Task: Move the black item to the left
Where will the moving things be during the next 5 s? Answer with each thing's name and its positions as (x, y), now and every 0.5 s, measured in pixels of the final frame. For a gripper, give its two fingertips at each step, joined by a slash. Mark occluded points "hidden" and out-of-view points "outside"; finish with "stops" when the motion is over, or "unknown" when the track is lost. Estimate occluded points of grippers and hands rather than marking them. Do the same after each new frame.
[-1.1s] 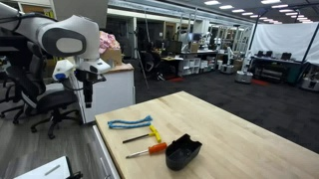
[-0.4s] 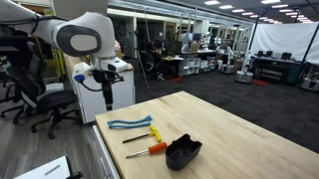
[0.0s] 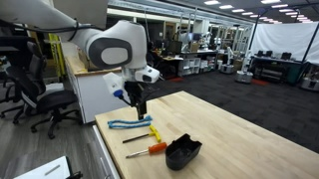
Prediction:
black plastic container: (183, 153) (183, 153) (183, 153) (183, 153) (183, 151) (169, 136) (147, 113) (130, 105) (123, 107) (122, 112) (122, 112)
gripper: (141, 119)/(134, 107) (171, 137)/(159, 125) (179, 147)/(167, 135) (180, 151)/(173, 143) (178, 145)/(177, 144) (176, 128)/(175, 128) (148, 105)/(147, 104) (129, 99)/(128, 99) (122, 102)/(122, 102) (123, 108)/(123, 107) (122, 107)/(121, 106)

